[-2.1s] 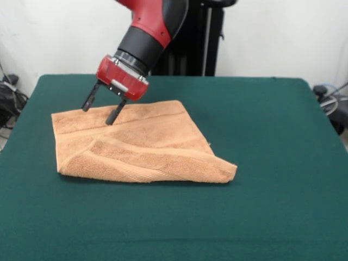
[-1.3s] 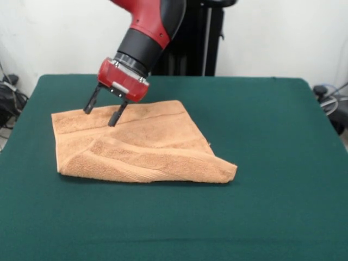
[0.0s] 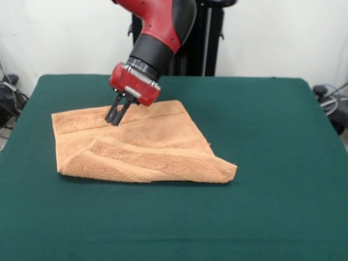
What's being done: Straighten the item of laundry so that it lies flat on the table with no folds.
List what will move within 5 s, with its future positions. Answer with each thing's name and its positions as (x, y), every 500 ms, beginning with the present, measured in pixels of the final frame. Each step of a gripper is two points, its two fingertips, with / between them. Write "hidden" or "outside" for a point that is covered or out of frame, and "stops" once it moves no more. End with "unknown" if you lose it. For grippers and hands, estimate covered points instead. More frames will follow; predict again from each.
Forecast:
robot gripper: (108, 121)/(115, 125) (113, 127)/(119, 130) (118, 129)/(125, 133) (120, 130)/(126, 134) (119, 132)/(126, 136) (119, 136)/(125, 139) stops

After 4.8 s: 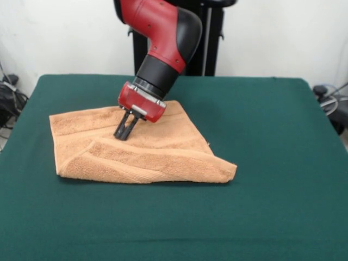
robot gripper: (116, 136)/(123, 140) (117, 136)/(123, 140) (116, 137)/(123, 140) (113, 140)/(120, 143) (112, 142)/(119, 145) (113, 142)/(119, 145) (113, 142)/(119, 145) (112, 142)/(119, 145) (113, 141)/(119, 145) (112, 142)/(119, 146) (107, 145)/(114, 148)

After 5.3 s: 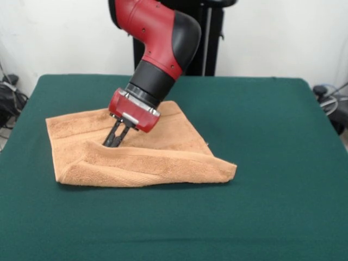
orange towel: (133, 148) (133, 148) (133, 148) (133, 148) (133, 148) (133, 148) (129, 152) (126, 154) stops
robot gripper: (104, 147)/(111, 150) (104, 147)/(111, 150) (109, 146)/(116, 150) (112, 146)/(120, 149) (113, 145)/(120, 149) (114, 148)/(121, 152) (111, 153)/(119, 156) (109, 155)/(116, 159) (108, 156)/(116, 159) (110, 155)/(117, 158) (111, 154)/(118, 158)

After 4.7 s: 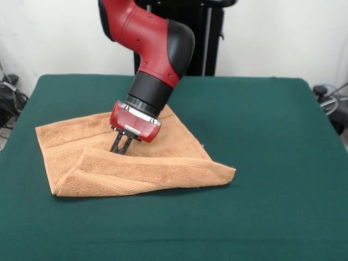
orange towel: (126, 153) (126, 153) (126, 153) (126, 153) (125, 155) (121, 160) (120, 162) (119, 162) (118, 165) (119, 173) (120, 179)
robot gripper: (110, 154)/(118, 158) (111, 154)/(118, 158) (111, 154)/(118, 158) (110, 154)/(118, 158) (109, 156)/(117, 159) (105, 163)/(114, 166) (105, 165)/(113, 168) (105, 166)/(114, 168) (106, 172)/(115, 175) (102, 181)/(111, 184) (82, 172)/(93, 175)

